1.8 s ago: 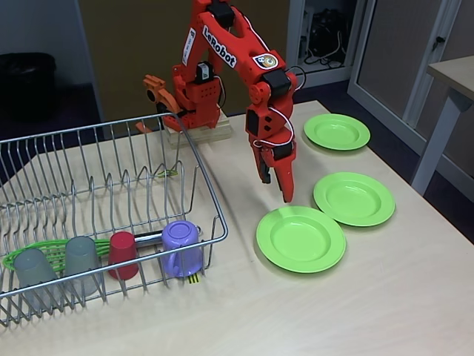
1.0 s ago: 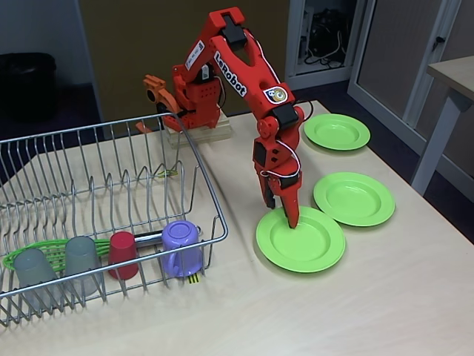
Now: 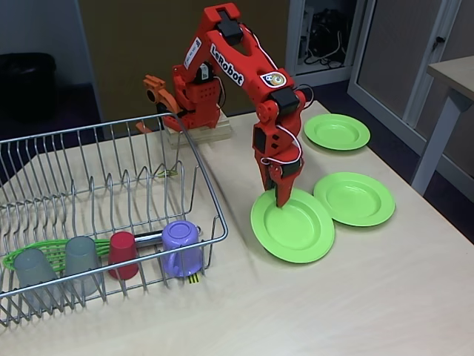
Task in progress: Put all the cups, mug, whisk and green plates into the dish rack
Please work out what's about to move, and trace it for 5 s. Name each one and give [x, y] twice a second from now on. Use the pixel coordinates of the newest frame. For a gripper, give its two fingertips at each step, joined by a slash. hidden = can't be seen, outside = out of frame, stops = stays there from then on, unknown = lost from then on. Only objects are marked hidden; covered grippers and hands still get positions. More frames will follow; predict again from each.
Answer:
green plate: [293, 225] [294, 193] [274, 166] [219, 148] [170, 135] [143, 143] [115, 151] [94, 163] [85, 183] [84, 192] [84, 191]
gripper: [271, 200]/[275, 203] [285, 160]/[286, 160] [288, 140]/[288, 140] [279, 107]/[279, 107] [147, 101]/[147, 101] [102, 116]/[102, 116] [107, 125]/[107, 125] [101, 125]/[101, 125] [84, 151]/[84, 151] [85, 163]/[75, 168] [112, 144]/[106, 148]

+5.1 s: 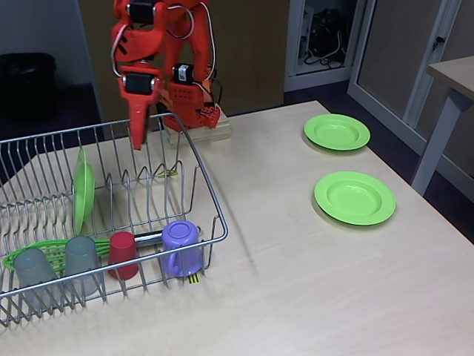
green plate: [355, 198] [355, 198] [355, 198] [355, 198] [357, 200] [361, 204] [363, 206] [358, 205] [316, 193] [331, 171] [344, 142]
gripper: [134, 145]/[131, 149] [265, 148]/[277, 151] [308, 156]/[329, 162] [318, 171]/[337, 179] [329, 179]/[346, 186] [319, 196]/[326, 205] [317, 202]/[320, 209] [319, 202]/[320, 204] [302, 170]/[303, 171] [324, 144]/[324, 144] [337, 119]/[337, 119]

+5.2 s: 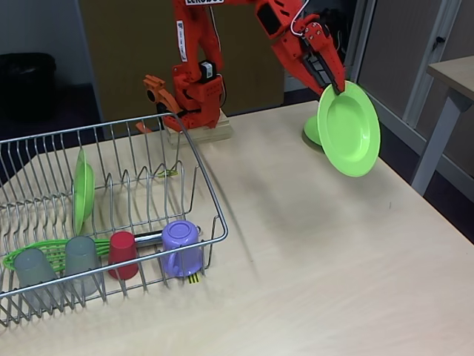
green plate: [349, 128] [261, 129] [171, 151] [132, 165] [119, 172] [110, 176] [107, 176] [103, 176] [102, 176] [104, 178] [106, 179]
gripper: [337, 102]/[337, 102] [254, 87]/[254, 87] [166, 123]/[166, 123] [134, 134]/[134, 134] [114, 140]/[114, 140] [97, 142]/[97, 142] [84, 140]/[84, 140] [86, 135]/[86, 135] [99, 153]/[99, 153] [114, 164]/[104, 167] [122, 149]/[115, 151]

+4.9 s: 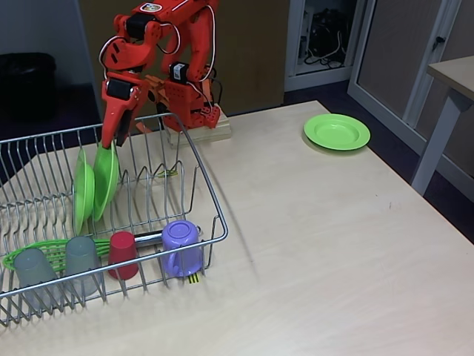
green plate: [106, 179] [106, 179] [102, 190] [104, 191] [107, 191] [105, 190] stops
gripper: [121, 152]/[114, 154] [123, 155]/[116, 158] [112, 169]/[104, 176] [106, 168]/[100, 173] [117, 167]/[109, 172] [109, 165]/[102, 174] [113, 159]/[107, 177] [122, 146]/[109, 159] [233, 128]/[243, 135] [312, 120]/[317, 138] [324, 131]/[317, 156]

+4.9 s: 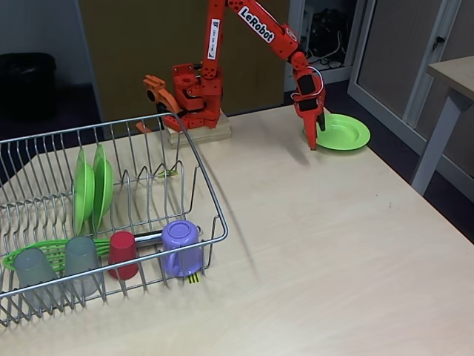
green plate: [337, 132] [337, 132] [340, 130] [342, 131] [336, 132] [320, 134] [304, 137] [283, 111] [203, 104] [170, 136] [136, 168]
gripper: [324, 129]/[318, 154] [329, 136]/[322, 158] [322, 150]/[318, 159] [312, 163]/[311, 174] [310, 163]/[309, 167] [318, 131]/[318, 132] [312, 117]/[312, 117] [294, 87]/[294, 87] [217, 73]/[217, 73] [139, 117]/[139, 117] [131, 141]/[131, 141]

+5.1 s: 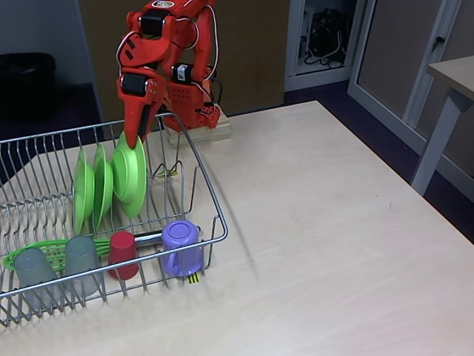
green plate: [130, 174] [127, 186] stops
gripper: [133, 148]/[133, 148] [140, 164]/[134, 165] [148, 155]/[144, 156] [232, 142]/[233, 142] [275, 149]/[275, 149] [253, 147]/[253, 147] [253, 144]/[253, 144] [255, 142]/[255, 142] stops

